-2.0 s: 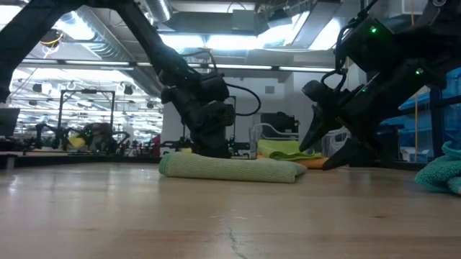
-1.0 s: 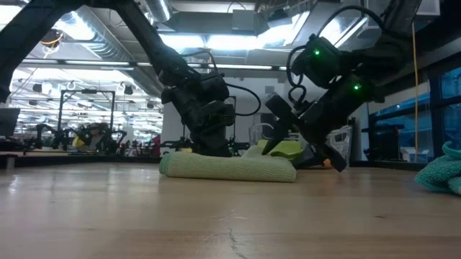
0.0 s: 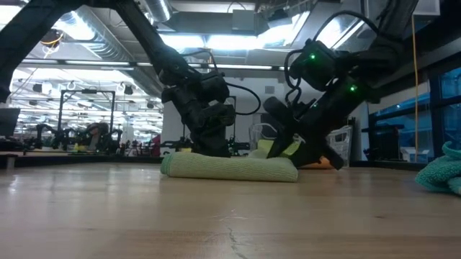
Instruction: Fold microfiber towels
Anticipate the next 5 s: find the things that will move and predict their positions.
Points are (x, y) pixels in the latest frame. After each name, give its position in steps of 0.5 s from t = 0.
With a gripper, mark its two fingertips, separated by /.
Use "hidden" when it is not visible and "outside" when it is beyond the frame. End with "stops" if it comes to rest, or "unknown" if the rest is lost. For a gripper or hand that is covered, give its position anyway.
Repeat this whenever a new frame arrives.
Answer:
pale green towel: (230, 167) (231, 166) (230, 168) (230, 168) (230, 168) (231, 168) (232, 167) (230, 167) (227, 166) (226, 162) (226, 157)
robot's left gripper: (224, 169)/(228, 164) (224, 169)/(227, 164) (224, 169)/(228, 164) (224, 169)/(228, 164) (224, 169)/(228, 164) (225, 169)/(228, 164) (225, 169)/(228, 164) (223, 170)/(225, 166) (229, 166)/(229, 166) (232, 156)/(232, 156) (208, 138)/(208, 138)
robot's right gripper: (267, 162)/(279, 171) (271, 145)/(284, 157) (279, 130)/(292, 143) (305, 150)/(322, 159) (293, 160)/(310, 170) (283, 169)/(299, 179) (290, 173)/(297, 177) (287, 168)/(288, 169) (284, 164)/(285, 164) (269, 149)/(269, 149) (258, 136)/(258, 137)

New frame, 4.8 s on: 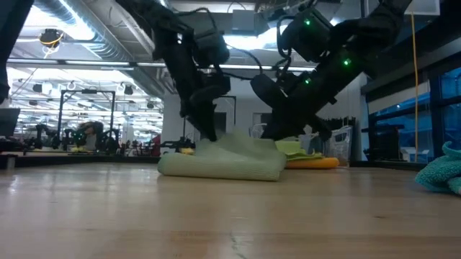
pale green towel: (225, 158) (226, 155) (224, 149) (213, 137) (205, 133) (212, 139) (213, 148) (214, 157) (215, 165) stops
robot's left gripper: (215, 142)/(215, 142) (198, 141)/(198, 141) (181, 131)/(181, 131) (168, 96)/(168, 96) (163, 88)/(163, 88) (181, 100)/(181, 100) (191, 118)/(192, 118) (188, 125)/(190, 126) (148, 121)/(147, 122) (129, 100)/(125, 101) (128, 99)/(124, 100)
robot's right gripper: (262, 142)/(263, 142) (246, 123)/(246, 123) (243, 118)/(243, 118) (235, 97)/(235, 98) (238, 91)/(239, 92) (243, 109)/(244, 109) (251, 126)/(251, 126) (252, 134)/(261, 137) (250, 121)/(260, 127) (257, 128)/(258, 132) (215, 148)/(214, 138)

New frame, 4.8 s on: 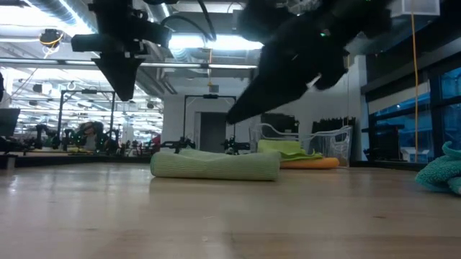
pale green towel: (215, 165) (215, 165) (215, 165) (215, 165) (215, 165) (215, 165) (225, 164) (239, 164) (239, 163) (232, 162) (249, 130)
robot's left gripper: (128, 99)/(125, 100) (126, 99)/(122, 100) (120, 98)/(116, 100) (96, 91)/(91, 93) (109, 42)/(109, 40) (106, 31)/(107, 29) (107, 32)/(108, 30) (102, 50)/(102, 50) (101, 57)/(101, 57) stops
robot's right gripper: (230, 122)/(229, 122) (195, 168)/(199, 156) (169, 132)/(180, 124) (173, 134)/(189, 127) (201, 168)/(208, 151) (212, 192)/(215, 166) (240, 190)/(241, 166) (234, 185)/(233, 159) (235, 188)/(237, 165) (230, 189)/(238, 171) (224, 177)/(226, 172)

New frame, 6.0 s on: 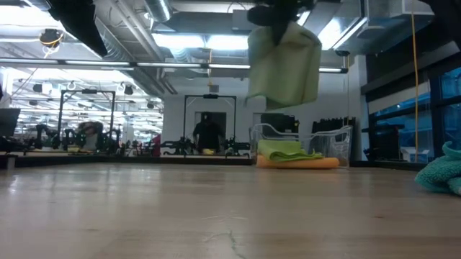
pale green towel: (284, 66) (298, 94) (312, 121) (290, 133) stops
robot's right gripper: (275, 46)/(276, 46) (304, 74)/(304, 74) (296, 103)/(297, 103) (266, 124)/(271, 124) (252, 121)/(262, 125) (252, 98)/(261, 103) (252, 96)/(263, 97) (255, 119)/(266, 117) (259, 127)/(267, 125) (262, 122)/(263, 122) (280, 122)/(280, 122)

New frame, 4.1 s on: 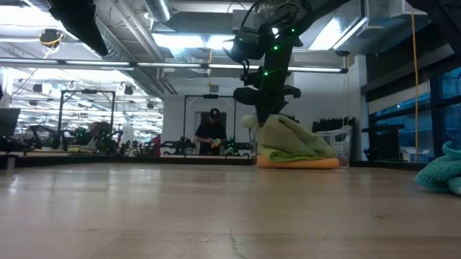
pale green towel: (290, 135) (291, 134) (293, 133) (300, 126) (311, 117) (323, 107) (301, 125) (292, 137) (292, 138) stops
robot's right gripper: (260, 126)/(266, 125) (265, 120)/(265, 120) (281, 121)/(282, 121) (299, 120)/(300, 120) (311, 110)/(311, 110) (330, 66)/(330, 66) (285, 108)/(286, 108) (255, 122)/(264, 124) (266, 107)/(275, 108) (261, 146)/(270, 147) (283, 121)/(292, 119)

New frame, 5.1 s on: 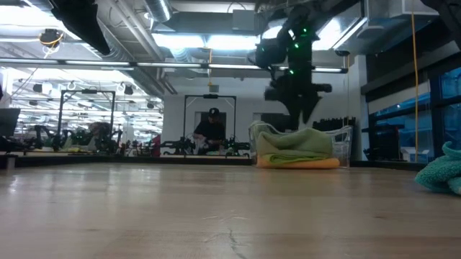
teal towel: (442, 171) (442, 171) (442, 171) (442, 171) (442, 171) (442, 171) (442, 171) (444, 173) (442, 169) (372, 155) (266, 141)
robot's left gripper: (107, 54)/(108, 53) (107, 54)/(108, 53) (107, 55)/(108, 54) (107, 55)/(107, 54) (107, 55)/(107, 54) (107, 55)/(108, 54) (111, 52)/(112, 52) (111, 52)/(112, 52) (111, 52)/(112, 52) (113, 50)/(115, 50) (116, 48)/(118, 48)
robot's right gripper: (293, 125)/(302, 123) (312, 150)/(321, 146) (295, 106)/(303, 105) (303, 141)/(312, 141) (297, 147)/(307, 147) (363, 95)/(367, 99) outside outside outside (343, 86)/(343, 86) (252, 21)/(252, 21)

